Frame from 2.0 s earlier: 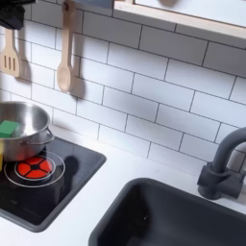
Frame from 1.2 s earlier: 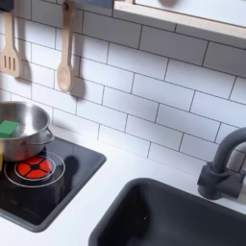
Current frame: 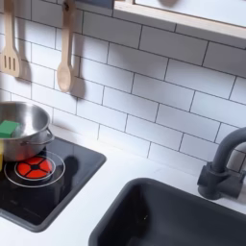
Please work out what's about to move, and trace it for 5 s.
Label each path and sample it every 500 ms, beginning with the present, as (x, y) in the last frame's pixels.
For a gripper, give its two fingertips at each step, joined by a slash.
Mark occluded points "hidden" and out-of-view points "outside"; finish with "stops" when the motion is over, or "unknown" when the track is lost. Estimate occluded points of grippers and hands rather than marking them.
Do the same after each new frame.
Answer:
gripper: outside outside outside outside outside (29, 52)/(29, 52) (26, 109)/(26, 109) (18, 148)/(18, 148) (9, 173)/(9, 173) outside/(4, 183) outside/(15, 183)

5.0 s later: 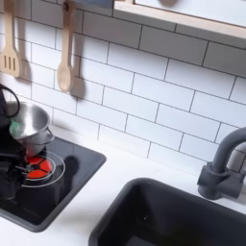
steel pot: (16, 131) (16, 131) (16, 131) (16, 131) (16, 131) (16, 131) (16, 131) (16, 131) (16, 131) (15, 132) (22, 137)
green cube: (8, 130) (8, 130) (8, 130) (8, 130) (7, 130) (7, 130) (7, 130) (7, 130) (5, 131) (4, 132) (12, 138)
gripper: outside/(15, 183) outside/(14, 184) outside/(19, 172) outside/(24, 149) outside/(27, 131) outside/(24, 125) outside/(23, 124) outside/(23, 125) outside/(18, 126) outside/(19, 140) outside/(28, 147)

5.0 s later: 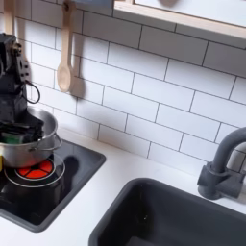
steel pot: (22, 137) (31, 144) (41, 150) (48, 155) (53, 159) (53, 159) (45, 158) (29, 154) (13, 146) (7, 143) (7, 142)
green cube: (12, 138) (24, 144) (35, 151) (43, 157) (49, 161) (46, 160) (35, 157) (18, 152) (1, 145) hidden hidden
gripper: outside/(28, 147) (12, 145)/(41, 150) (25, 150)/(53, 157) (34, 156)/(63, 163) (41, 158)/(70, 166) (34, 153)/(63, 161) (21, 145)/(50, 151) (2, 141)/(31, 146) outside/(10, 138) outside/(0, 134) outside/(4, 141)

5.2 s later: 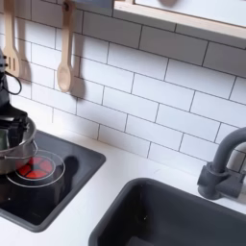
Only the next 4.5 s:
gripper: outside/(11, 141) outside/(22, 138) outside/(27, 127) (9, 117)/(40, 121) (23, 137)/(55, 144) (20, 158)/(52, 168) (3, 179)/(36, 192) outside/(21, 220) outside/(15, 225) outside/(14, 223)

